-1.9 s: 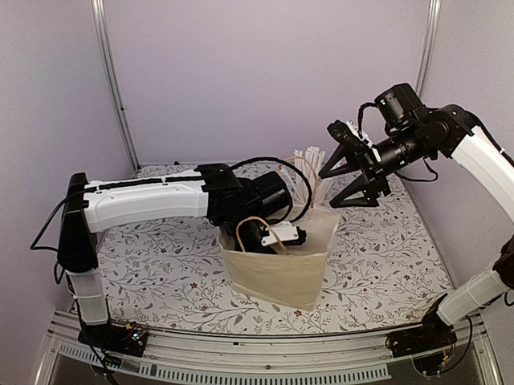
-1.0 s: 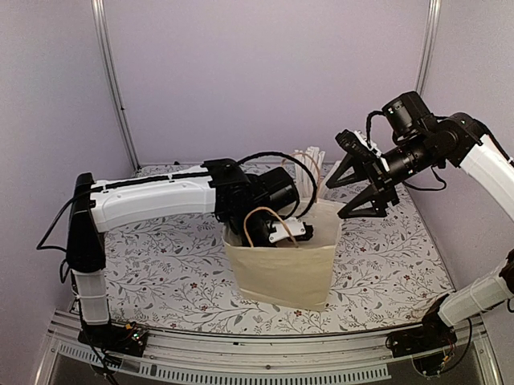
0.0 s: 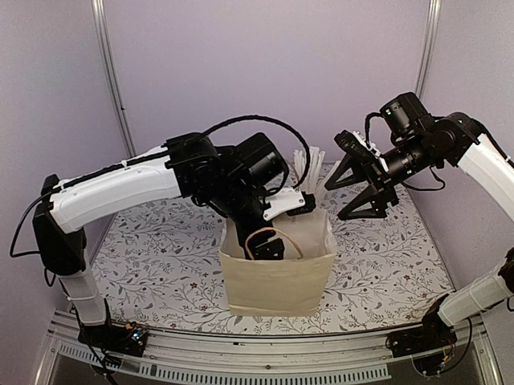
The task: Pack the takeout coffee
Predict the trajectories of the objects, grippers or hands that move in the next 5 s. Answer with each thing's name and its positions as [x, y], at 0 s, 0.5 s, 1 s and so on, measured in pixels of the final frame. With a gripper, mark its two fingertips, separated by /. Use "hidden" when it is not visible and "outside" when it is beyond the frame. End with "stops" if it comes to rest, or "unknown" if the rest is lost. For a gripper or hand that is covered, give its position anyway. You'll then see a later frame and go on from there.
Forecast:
cream paper bag: [277, 261] [277, 261] [277, 261] [269, 254] [258, 245] [239, 234] [232, 247] [233, 262] [225, 231] [211, 218] [210, 218]
coffee cup with black lid: hidden hidden hidden hidden [227, 260] [213, 247] [205, 249] [205, 261] [202, 251] hidden hidden
coffee cup with black lid: hidden hidden hidden hidden [268, 253] [248, 236] [241, 237] [243, 250] [239, 239] hidden hidden
robot's left gripper: [269, 223]/[280, 260] [262, 174]/[276, 215] [236, 141]/[254, 166] [267, 168]/[272, 176] [248, 171]/[248, 171] [218, 162]/[218, 162] [224, 207]/[224, 208] [210, 203]/[210, 204] [214, 171]/[214, 172] [196, 156]/[196, 156] [176, 134]/[193, 144]
robot's right gripper: [340, 216]/[327, 188] [340, 216]/[327, 188] [338, 223]/[329, 195] [345, 217]/[338, 189] [342, 214]/[337, 188] [341, 214]/[336, 189] [339, 216]/[335, 191] [338, 216]/[333, 192] [334, 213]/[331, 190] [327, 185]/[334, 170] [304, 183]/[311, 168]

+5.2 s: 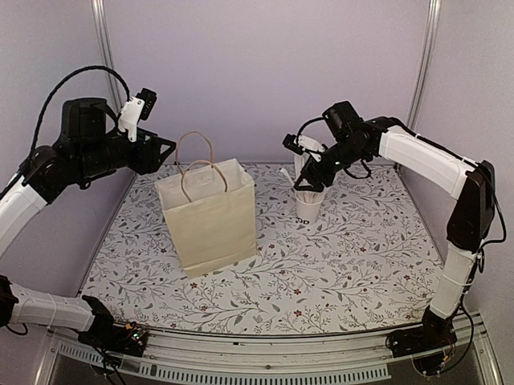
white wrapped straw: [307, 184] [306, 188] [310, 176] [295, 144] [262, 135] [210, 175] [201, 196] hidden hidden hidden hidden
robot's left gripper: [156, 138]/[175, 146] [154, 158]/[172, 165] [153, 170]/[172, 178] [117, 161]/[140, 167] [113, 174]/[136, 179] stops
robot's right gripper: [296, 187]/[304, 173] [296, 181]/[296, 181] [308, 147]/[308, 147] [316, 100]/[316, 100] [283, 86]/[283, 86] [218, 139]/[218, 139] [188, 167]/[188, 164] [201, 165]/[207, 154] [283, 146]/[290, 135] [285, 180]/[290, 169] [281, 180]/[283, 177]

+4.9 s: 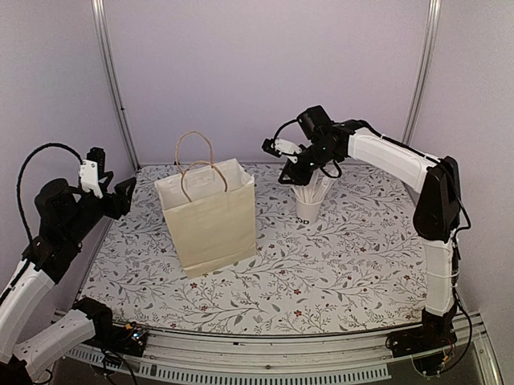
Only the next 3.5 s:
white wrapped straw: [297, 192] [299, 187] [300, 146] [275, 132] [231, 146] [208, 180] [210, 202] hidden
robot's right gripper: [281, 181]/[284, 175] [284, 169]/[284, 169] [298, 112]/[298, 112] [282, 85]/[282, 85] [222, 127]/[222, 127] [195, 157]/[195, 157] [196, 176]/[197, 169] [272, 133]/[282, 112]

